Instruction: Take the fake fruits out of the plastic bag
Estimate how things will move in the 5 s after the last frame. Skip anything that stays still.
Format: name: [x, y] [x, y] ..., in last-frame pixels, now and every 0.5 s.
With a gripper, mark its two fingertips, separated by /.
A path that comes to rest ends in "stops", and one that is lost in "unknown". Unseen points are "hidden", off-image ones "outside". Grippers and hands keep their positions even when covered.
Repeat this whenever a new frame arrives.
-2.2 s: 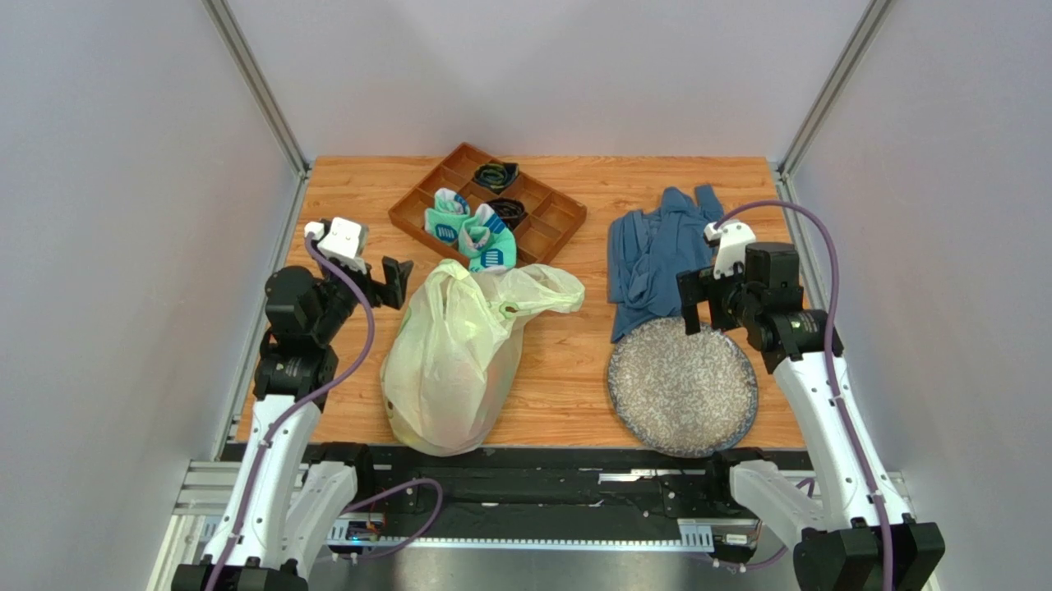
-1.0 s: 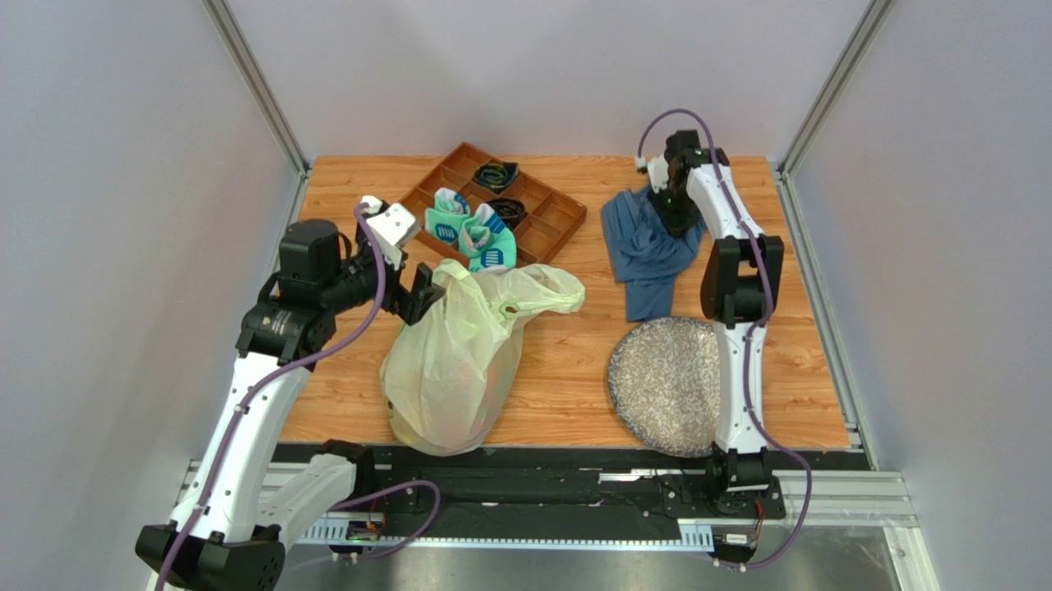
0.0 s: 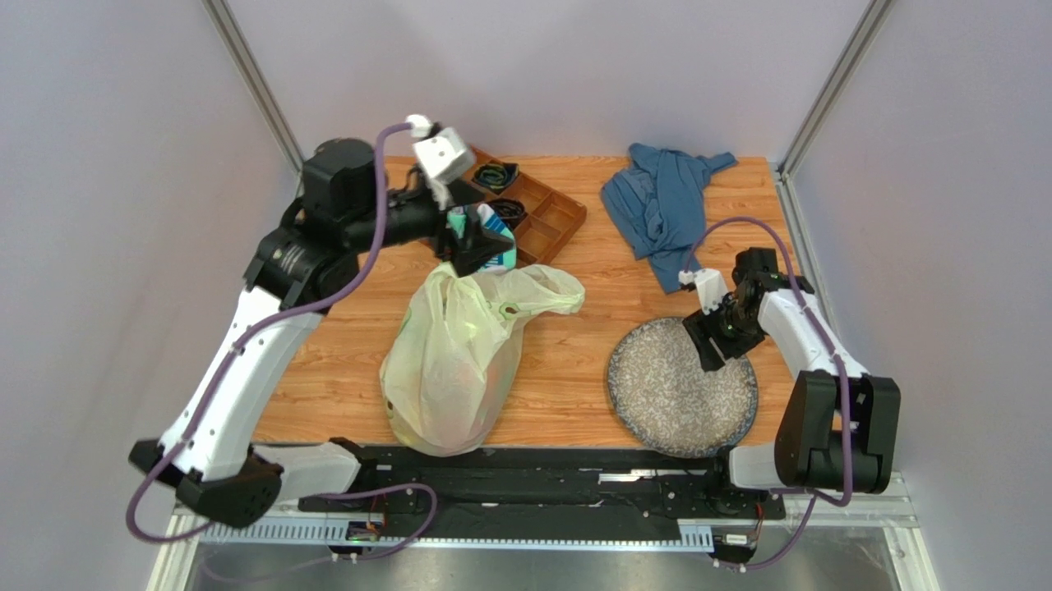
speckled grey plate: [682, 386] [682, 386] [684, 387] [677, 384] [656, 378] [646, 376] stops
pale green plastic bag: [462, 353] [462, 353] [462, 353] [462, 353] [462, 353] [462, 353] [461, 354] [457, 356] [461, 341] [482, 298] [514, 305]
orange: hidden hidden hidden hidden hidden hidden hidden hidden hidden [475, 332] [464, 308]
yellow bell pepper: hidden hidden hidden hidden hidden hidden hidden hidden hidden [414, 332] [470, 284]
robot's left gripper: [488, 198]/[515, 240] [611, 331]/[632, 352] [610, 365]/[630, 371] [622, 370]/[622, 370] [577, 356]/[593, 357] [577, 287]/[607, 305] [418, 237]/[458, 264] [427, 276]/[461, 300] [446, 268]/[446, 268] [449, 168]/[449, 168] [422, 309]/[422, 309]
robot's right gripper: [704, 367]/[727, 352] [752, 292]/[787, 288] [741, 328]/[776, 325] [737, 338]/[772, 335] [726, 329]/[758, 328] [708, 306]/[738, 305] [603, 282]/[625, 257] [540, 324]/[546, 281] [549, 305]/[551, 294] [592, 191]/[592, 191] [617, 287]/[631, 277]

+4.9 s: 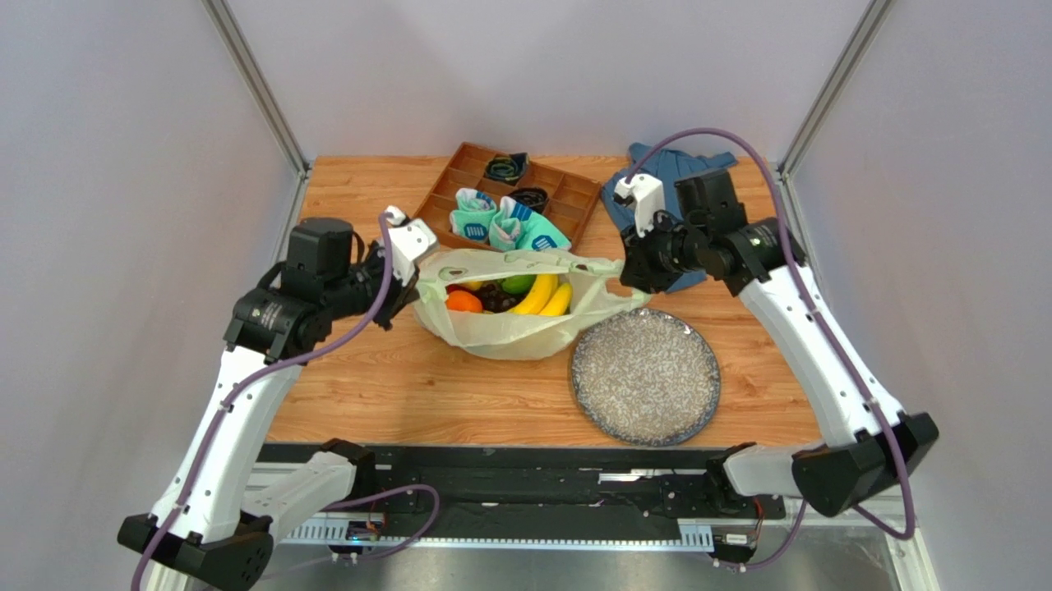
pale green plastic bag: [515, 305] [512, 305] [502, 309] [498, 309] [500, 319] [505, 328] [503, 325] stops
bunch of yellow bananas: [539, 300] [536, 303] [536, 310] [529, 313] [526, 329] [526, 332] [520, 327] [513, 316] [524, 229] [657, 241] [655, 343]
orange: [464, 307] [464, 313] [465, 310] [467, 317] [485, 329] [485, 332] [490, 333] [499, 342] [513, 378] stops
dark purple grapes: [495, 297] [495, 300] hidden hidden [498, 310] [498, 309] hidden [518, 327] stops
robot's left gripper: [421, 292]/[421, 292] [413, 304]/[436, 324] [409, 302]/[446, 307] [423, 323]/[423, 323] [431, 311]/[431, 311] [432, 307]/[432, 307] [424, 294]/[424, 294] [428, 295]/[428, 295] [424, 283]/[424, 283] [425, 283]/[425, 283] [422, 292]/[422, 292]
robot's right gripper: [623, 280]/[626, 278] [573, 243]/[601, 197] [507, 351]/[510, 326] [540, 373]/[543, 359] [547, 425]/[540, 387] [530, 344]/[529, 322] [547, 345]/[540, 314] [534, 316]/[532, 301] [561, 254]/[567, 235] [676, 267]/[687, 255] [653, 337]/[656, 330]

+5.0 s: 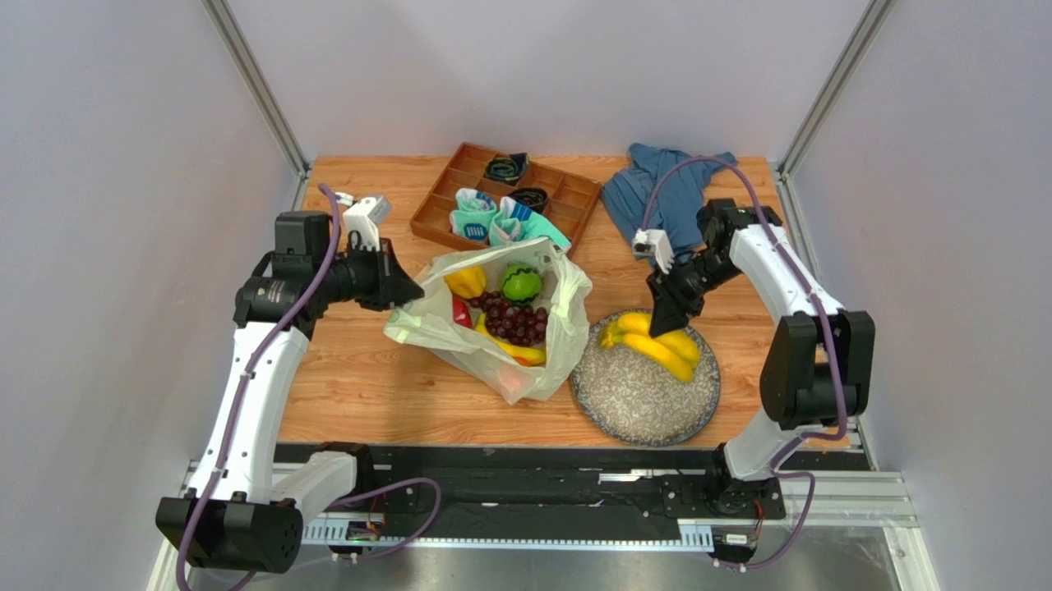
orange: [513, 378] [513, 379] [513, 379] [513, 381] [513, 382] hidden [510, 391] [514, 385] [512, 382] [509, 373] [550, 319]
robot's left gripper: [423, 291]/[423, 291] [419, 303]/[419, 303] [419, 304]/[419, 304] [424, 315]/[424, 315] [428, 321]/[428, 321] [429, 328]/[429, 328] [430, 320]/[430, 320] [428, 311]/[428, 311] stops
robot's right gripper: [653, 334]/[657, 326] [663, 327]/[672, 316] [671, 323]/[684, 313] [547, 266]/[553, 243] [518, 363]/[521, 350] [510, 413]/[510, 413] [481, 440]/[484, 415] [484, 367]/[487, 357] [507, 391]/[521, 362] [506, 383]/[516, 362] [511, 323]/[521, 292]

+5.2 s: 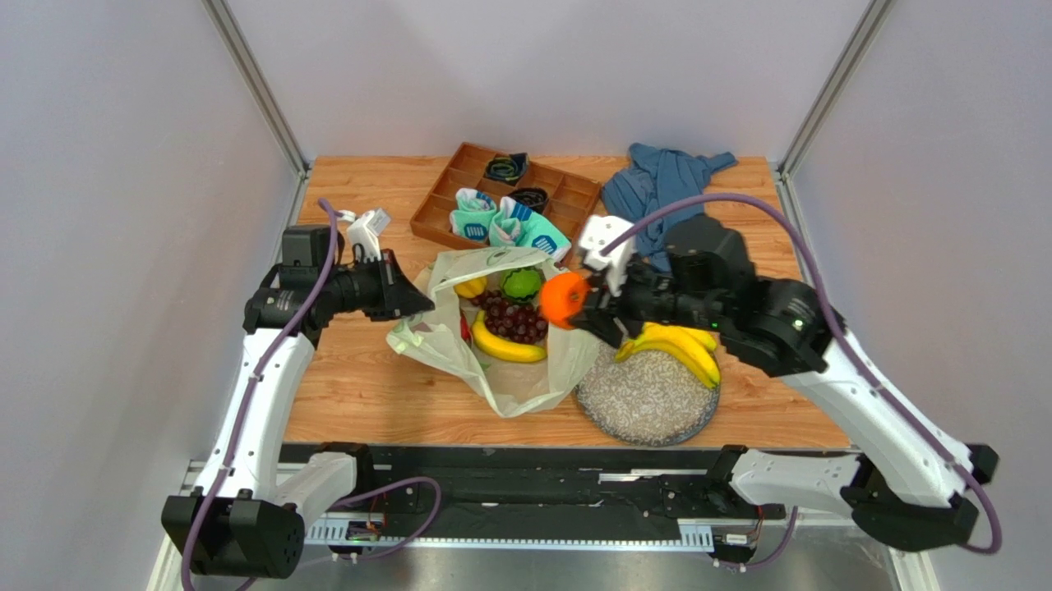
orange: [565, 299] [649, 387] [616, 361] [606, 348] [612, 348] [616, 348] [616, 348] [616, 348] [616, 348] [616, 348] hidden
single yellow banana: [506, 343] [506, 343] [505, 343] [505, 343] [505, 343] [506, 343] [507, 346] [509, 344] [517, 338] [543, 341] [617, 363]
robot's left gripper: [433, 303]/[433, 303] [430, 304]/[430, 304] [422, 306]/[422, 306] [421, 307]/[421, 307] [424, 307]/[424, 307] [426, 314]/[426, 314] [424, 320]/[424, 320] [423, 327]/[423, 327] [423, 312]/[423, 312] [422, 281]/[422, 281] [422, 281]/[422, 281]
robot's right gripper: [571, 317]/[584, 287] [650, 394]/[661, 371] [616, 380]/[623, 358] [603, 354]/[613, 329] [607, 311]/[626, 277] [498, 327]/[503, 311] [500, 353]/[508, 332] [502, 357]/[506, 344] [496, 327]/[500, 313] [570, 360]/[569, 342] [640, 399]/[643, 384]

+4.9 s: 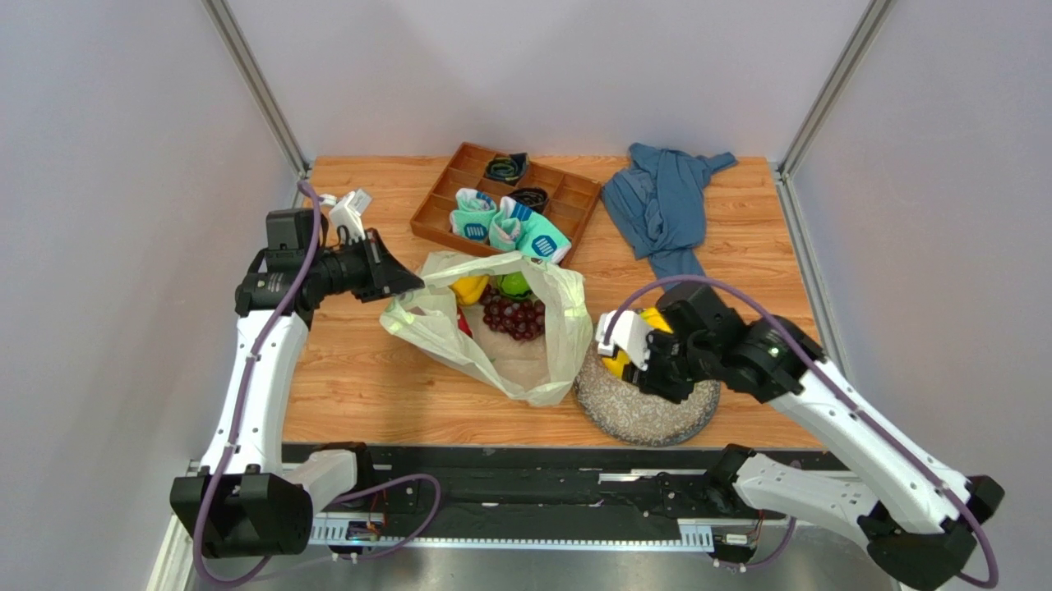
pale green plastic bag: [495, 323] [491, 323] [490, 323] [490, 323] [490, 334] [473, 344] [471, 337] [473, 341] [469, 331] [473, 334] [477, 346]
single yellow banana: [621, 360] [604, 379] stops
pink dragon fruit with green leaves: [459, 328] [459, 328] [459, 328] [459, 328] [455, 328] [451, 352] [445, 351] [460, 339] [482, 310] [491, 302] [496, 308]
dark purple grapes: [513, 315] [513, 315] [513, 315] [513, 315] [519, 318] [500, 325] [493, 324] [493, 327] [498, 338] hidden hidden
yellow bell pepper: [468, 287] [468, 291] [467, 292] [467, 292] [442, 299] hidden hidden hidden [414, 366] [419, 371] [423, 381]
robot's left gripper: [422, 281]/[422, 281] [419, 285]/[419, 285] [417, 289]/[417, 289] [417, 289]/[417, 289] [412, 300]/[412, 300] [397, 337]/[397, 337] [399, 339]/[399, 339] [403, 323]/[403, 323] [400, 280]/[400, 280] [404, 284]/[404, 284] [410, 307]/[410, 307]
robot's right gripper: [642, 388]/[646, 372] [588, 381]/[598, 372] [586, 392]/[613, 377] [551, 317]/[567, 296] [474, 328]/[481, 318] [411, 355]/[442, 321] [418, 359]/[441, 330] [452, 332]/[471, 304] [466, 306]/[485, 275] [475, 300]/[495, 271] [489, 331]/[513, 294]

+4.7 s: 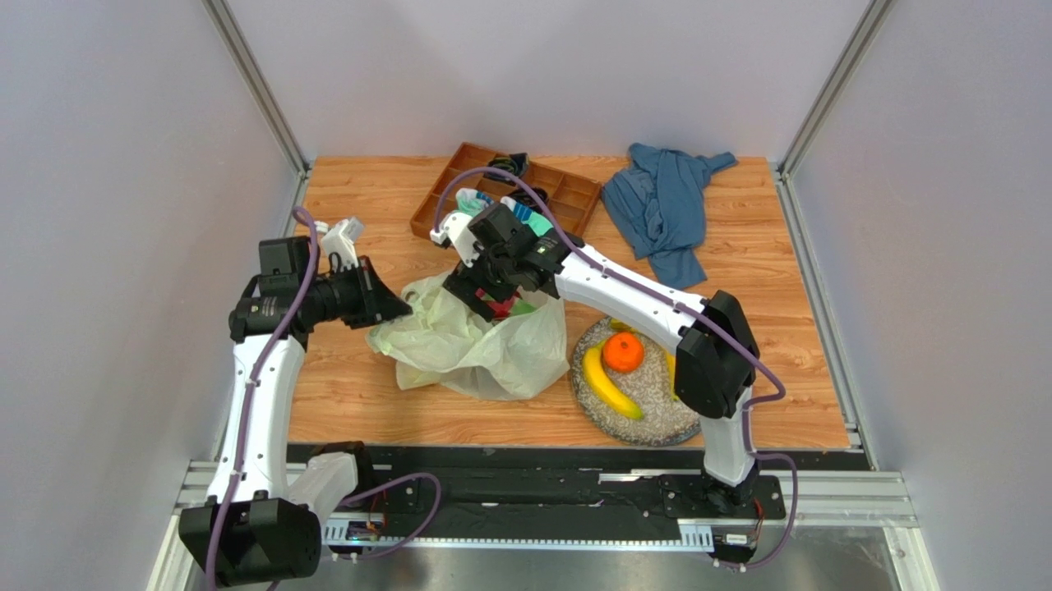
pale green plastic bag: [475, 337] [478, 352] [475, 369] [467, 381] stops
pink dragon fruit with green leaves: [493, 300] [497, 312] [493, 325] [485, 331] [488, 322] [483, 304] [497, 296] [646, 382] [659, 389] [651, 397] [644, 406]
yellow bell pepper: [419, 371] [425, 386] [421, 402] [409, 410] stops
robot's right gripper: [476, 309]/[500, 274] [490, 337]/[513, 301] [493, 332]/[517, 314] [478, 327]/[503, 320] [485, 345]/[510, 325] [479, 318]/[501, 295] [522, 323]/[530, 285] [650, 400]/[666, 370] [660, 404]/[679, 378] [659, 412]/[673, 384] [645, 411]/[655, 376]

